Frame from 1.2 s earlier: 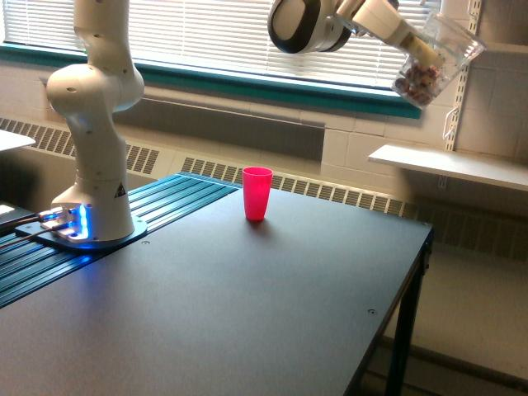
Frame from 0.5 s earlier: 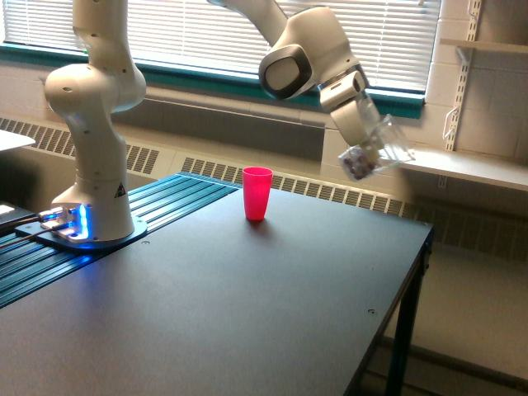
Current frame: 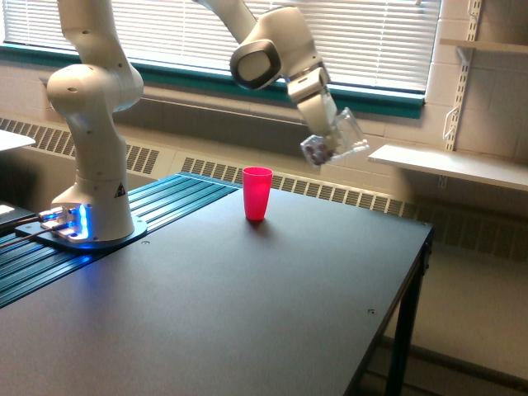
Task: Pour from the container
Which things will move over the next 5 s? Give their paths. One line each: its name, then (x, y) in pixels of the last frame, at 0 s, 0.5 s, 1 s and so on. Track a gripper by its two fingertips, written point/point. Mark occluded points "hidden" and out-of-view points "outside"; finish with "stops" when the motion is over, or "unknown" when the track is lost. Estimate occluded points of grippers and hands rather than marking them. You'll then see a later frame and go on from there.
clear plastic measuring cup: (334, 139) (298, 133) (269, 130) (245, 130) (234, 141) (229, 147) (228, 151) (231, 150) (229, 150) (225, 151) (224, 150)
small multicolored beads: (319, 151) (284, 142) (256, 138) (233, 138) (223, 147) (219, 151) (218, 155) (227, 156) (232, 166) (235, 176) (238, 182)
gripper: (336, 144)/(337, 143) (300, 138)/(301, 137) (267, 131)/(267, 130) (247, 132)/(247, 131) (234, 144)/(234, 144) (231, 149)/(230, 148) (228, 153)/(228, 152) (233, 152)/(233, 151) (231, 151)/(231, 150) (226, 152)/(226, 151) (225, 151)/(225, 150)

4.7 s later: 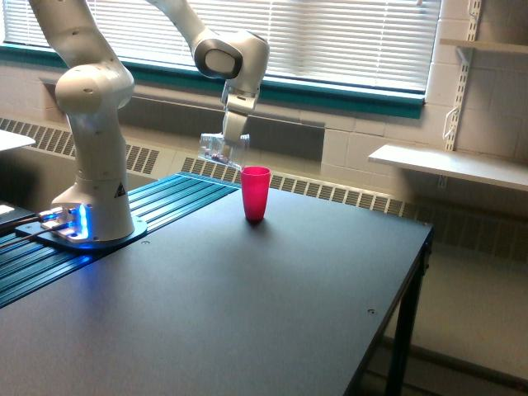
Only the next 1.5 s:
small multicolored beads: (236, 179) (240, 185) (246, 194) (253, 205)

